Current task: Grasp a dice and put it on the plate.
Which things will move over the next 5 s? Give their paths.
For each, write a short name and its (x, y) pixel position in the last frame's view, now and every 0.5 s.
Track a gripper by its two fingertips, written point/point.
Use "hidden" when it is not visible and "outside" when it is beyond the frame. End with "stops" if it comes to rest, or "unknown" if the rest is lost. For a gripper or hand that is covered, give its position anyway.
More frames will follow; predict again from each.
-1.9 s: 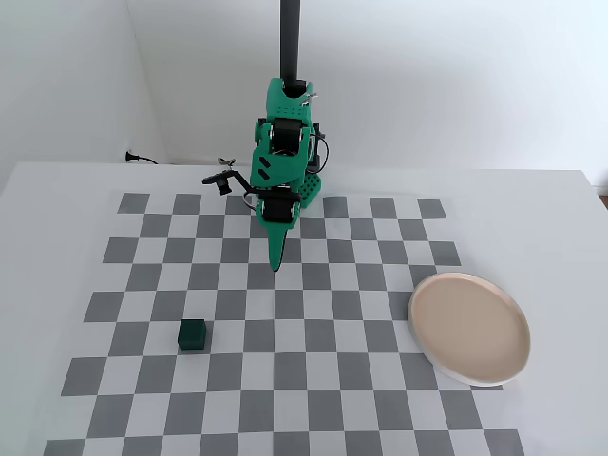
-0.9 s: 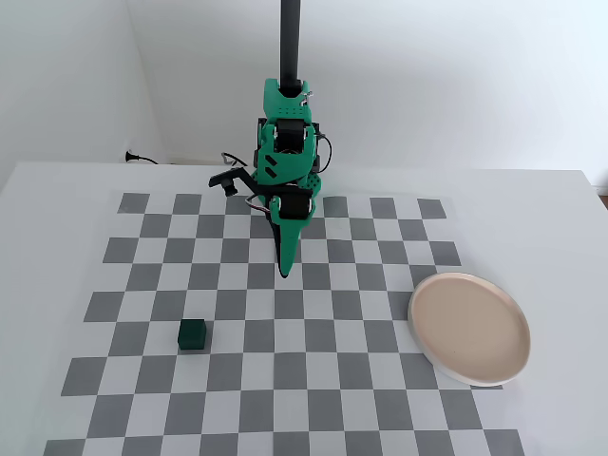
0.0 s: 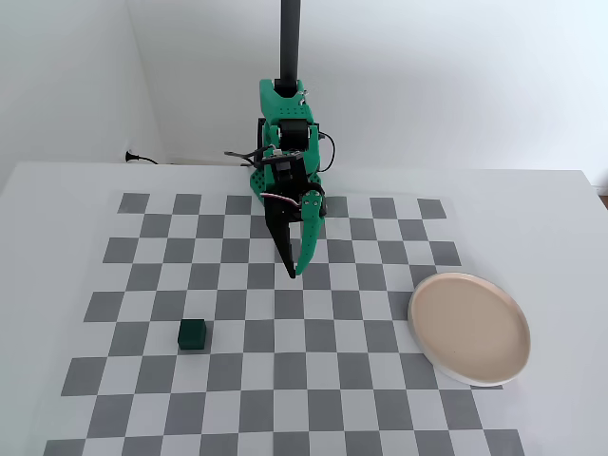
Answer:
gripper: (294, 278)/(294, 278) (297, 278)/(297, 278) (293, 280)/(293, 280) (278, 291)/(278, 291) (249, 294)/(249, 294) (208, 292)/(208, 292) (190, 297)/(230, 315) (186, 296)/(246, 325) (170, 309)/(224, 341) (175, 316)/(227, 348) (181, 328)/(235, 358)

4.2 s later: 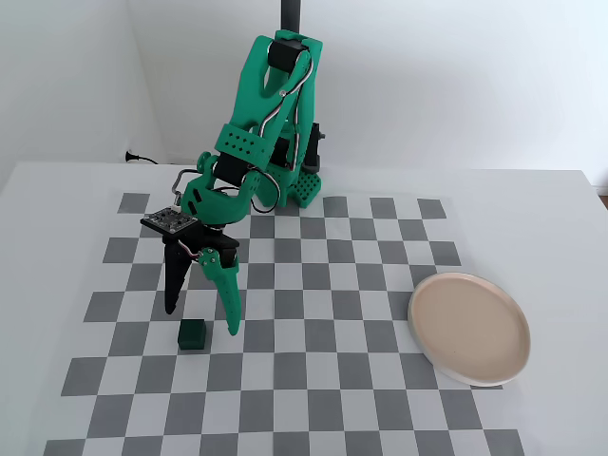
dark green cube: (192, 334) (193, 335) (195, 336) (197, 336) (196, 336) (196, 336) (195, 337) (192, 339) (204, 340) (248, 330) (324, 298)
gripper: (171, 312)/(224, 344) (178, 320)/(231, 351) (182, 331)/(235, 361) (184, 333)/(227, 358) (184, 335)/(215, 353) (183, 336)/(205, 348) (188, 335)/(209, 347) (188, 335)/(204, 344) (195, 340)/(212, 348) (233, 336)/(254, 341) (311, 307)/(335, 306)

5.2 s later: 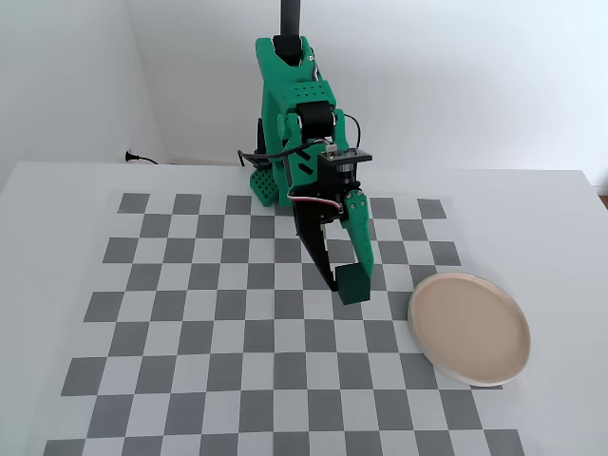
dark green cube: (352, 284) (414, 248) (453, 236) (464, 271) (474, 307) (475, 316) stops
gripper: (338, 294)/(361, 290) (400, 263)/(420, 254) (442, 249)/(456, 237) (461, 282)/(473, 270) (467, 318)/(479, 306) (460, 323)/(471, 312) (456, 320)/(472, 303) (465, 303)/(481, 289) (435, 281)/(436, 280) (386, 263)/(386, 263) (346, 259)/(347, 259)

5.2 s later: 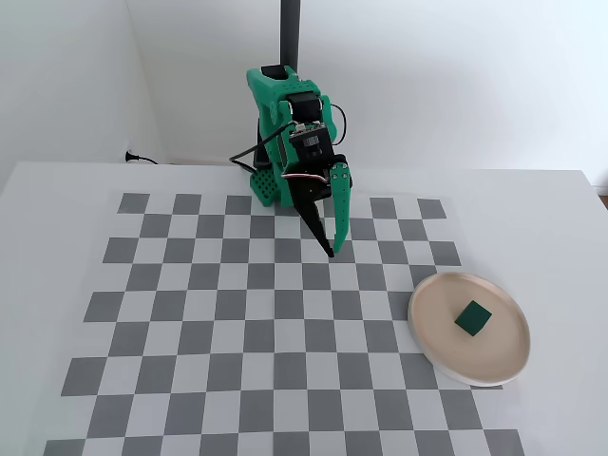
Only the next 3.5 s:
gripper: (336, 257)/(336, 257) (324, 250)/(325, 249) (316, 255)/(317, 255) (296, 256)/(296, 256) (275, 278)/(275, 278) (277, 275)/(277, 275) stops

